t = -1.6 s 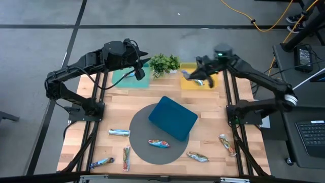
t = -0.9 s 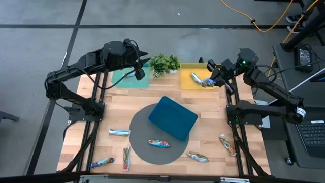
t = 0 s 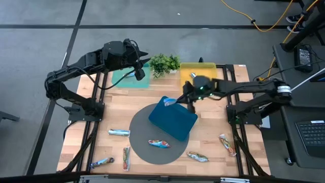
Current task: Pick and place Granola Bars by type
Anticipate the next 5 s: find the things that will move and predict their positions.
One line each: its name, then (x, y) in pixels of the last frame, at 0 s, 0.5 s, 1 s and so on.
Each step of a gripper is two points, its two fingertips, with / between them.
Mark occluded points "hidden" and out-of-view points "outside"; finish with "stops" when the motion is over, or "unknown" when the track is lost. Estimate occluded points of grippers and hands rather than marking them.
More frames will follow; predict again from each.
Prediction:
blue granola bar: (172, 102) (173, 108) (174, 114) (174, 118) stops
red and blue granola bar: (227, 145) (227, 145) (227, 145) (227, 145) (227, 145) (227, 145) (227, 145) (227, 145) (227, 145) (224, 143) (219, 140)
robot's right gripper: (176, 102)/(176, 102) (176, 111)/(176, 110) (179, 118)/(179, 117) (179, 119)/(179, 118) (178, 120)/(181, 117) (185, 122)/(187, 119) (207, 126)/(209, 123) (219, 134)/(221, 131) (223, 141)/(226, 137) (222, 142)/(229, 136) (222, 141)/(226, 139)

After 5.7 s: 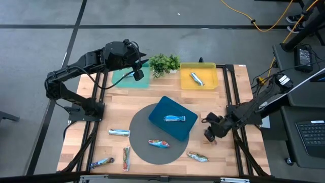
red and blue granola bar: (212, 136) (200, 112) (189, 87) (179, 66) (174, 60) (170, 57) (167, 56) (162, 53) (141, 56) (135, 60) (137, 64)
robot's left gripper: (146, 55)/(148, 60) (148, 58)/(150, 62) (151, 60)/(153, 64) (161, 60)/(162, 65) (167, 59)/(169, 67) (169, 58)/(171, 66) (169, 58)/(169, 60) (164, 53)/(164, 54) (139, 56)/(139, 57) (132, 64)/(133, 64) (132, 67)/(133, 67)
robot's right gripper: (205, 132)/(206, 132) (195, 102)/(196, 101) (183, 74)/(183, 73) (180, 62)/(180, 62) (174, 58)/(174, 57) (168, 55)/(168, 54) (168, 56)/(167, 54) (171, 59)/(170, 55) (181, 73)/(181, 69) (181, 74)/(181, 71) (181, 78)/(180, 75)

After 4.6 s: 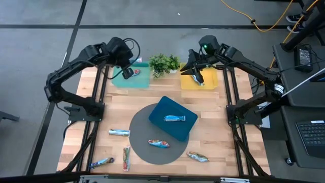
red and blue granola bar: (134, 60) (138, 65) (138, 72) (138, 78) stops
robot's left gripper: (132, 63)/(132, 64) (133, 68)/(133, 68) (136, 76)/(136, 76) (137, 81)/(137, 82) (134, 78)/(136, 80) (132, 74)/(135, 77) (125, 93)/(128, 96) (124, 104)/(126, 110) (124, 115)/(125, 121) (122, 126)/(122, 133) (123, 129)/(123, 137)
robot's right gripper: (181, 75)/(181, 72) (181, 78)/(180, 75) (181, 78)/(180, 75) (181, 78)/(180, 75) (181, 79)/(180, 76) (182, 84)/(181, 82) (180, 85)/(179, 83) (179, 93)/(177, 90) (176, 98)/(174, 95) (176, 105)/(174, 102) (174, 104)/(173, 101)

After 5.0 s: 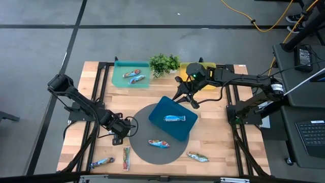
white and brown granola bar: (119, 133) (121, 134) (132, 138) (128, 119) (118, 109) (119, 108) (123, 109) (126, 109) (134, 109) (142, 110) (150, 109)
robot's left gripper: (123, 129)/(123, 137) (122, 130)/(123, 135) (133, 139)/(133, 140) (137, 118)/(137, 119) (116, 110)/(116, 110) (121, 107)/(121, 108) (126, 108)/(126, 109) (126, 110)/(126, 111) (128, 116)/(128, 116) (145, 112)/(145, 112) (151, 111)/(150, 111)
robot's right gripper: (174, 104)/(173, 101) (174, 103)/(172, 100) (174, 103)/(172, 100) (173, 102)/(172, 99) (166, 94)/(165, 90) (166, 86)/(165, 82) (166, 84)/(166, 80) (168, 87)/(166, 84) (169, 91)/(168, 88) (180, 87)/(179, 83) (190, 85)/(190, 82)

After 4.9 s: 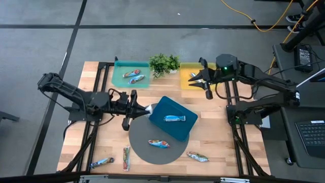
white and brown granola bar: (149, 110) (154, 105) (159, 99) (162, 94) (163, 91) (164, 89) (165, 88) (165, 87) (173, 80) (187, 75) (196, 72)
robot's left gripper: (150, 111)/(150, 111) (151, 105)/(151, 105) (157, 99)/(157, 99) (164, 95)/(164, 95) (165, 93)/(165, 93) (166, 90)/(166, 90) (166, 90)/(166, 91) (165, 87)/(164, 91) (160, 86)/(159, 92) stops
robot's right gripper: (189, 85)/(189, 81) (191, 87)/(190, 84) (180, 93)/(178, 89) (176, 97)/(169, 87) (169, 95)/(162, 85) (167, 97)/(161, 88) (164, 93)/(163, 92) (164, 89)/(163, 88) (175, 76)/(175, 76) (197, 75)/(197, 75) (202, 73)/(202, 73)

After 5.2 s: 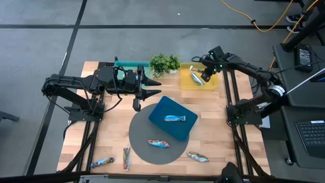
white and brown granola bar: (198, 70) (201, 73) (201, 75) stops
robot's left gripper: (161, 85)/(161, 91) (165, 88)/(165, 93) (167, 89)/(167, 94) (166, 95)/(165, 100) (147, 125)/(148, 128) (135, 144)/(137, 146) (129, 154)/(133, 156) (128, 155)/(135, 158) (123, 154)/(130, 157) (122, 151)/(130, 155) (124, 152)/(128, 154)
robot's right gripper: (203, 73)/(203, 73) (206, 75)/(207, 75) (205, 76)/(207, 75) (204, 65)/(208, 62) (197, 64)/(198, 60) (192, 72)/(193, 68) (188, 72)/(189, 67) stops

